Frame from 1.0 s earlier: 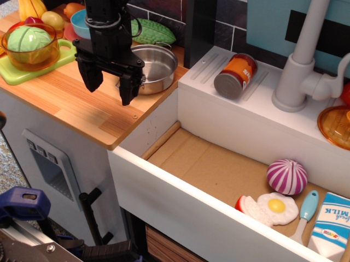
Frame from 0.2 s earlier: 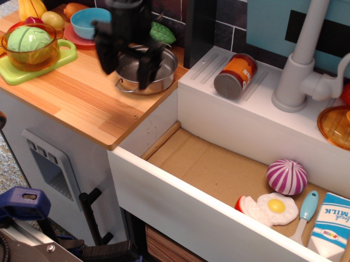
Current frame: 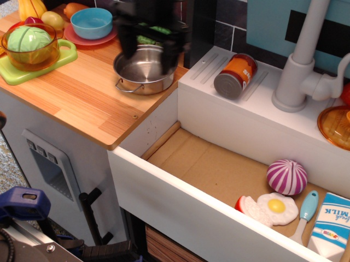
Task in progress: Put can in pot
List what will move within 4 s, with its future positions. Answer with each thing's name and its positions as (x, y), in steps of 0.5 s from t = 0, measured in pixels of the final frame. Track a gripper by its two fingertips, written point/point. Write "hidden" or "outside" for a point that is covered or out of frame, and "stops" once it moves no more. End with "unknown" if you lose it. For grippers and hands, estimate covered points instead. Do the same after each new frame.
orange can: (236, 76) (236, 76) (236, 76) (234, 76) (231, 76) (221, 70) (207, 60) (147, 39) (142, 50)
black robot gripper: (129, 58)/(165, 74) (183, 57)/(221, 74) (221, 60)/(256, 79) (222, 64)/(255, 83) (218, 70)/(250, 87) (206, 67)/(239, 84) (190, 59)/(225, 77) (136, 38)/(164, 56) (136, 29)/(160, 50)

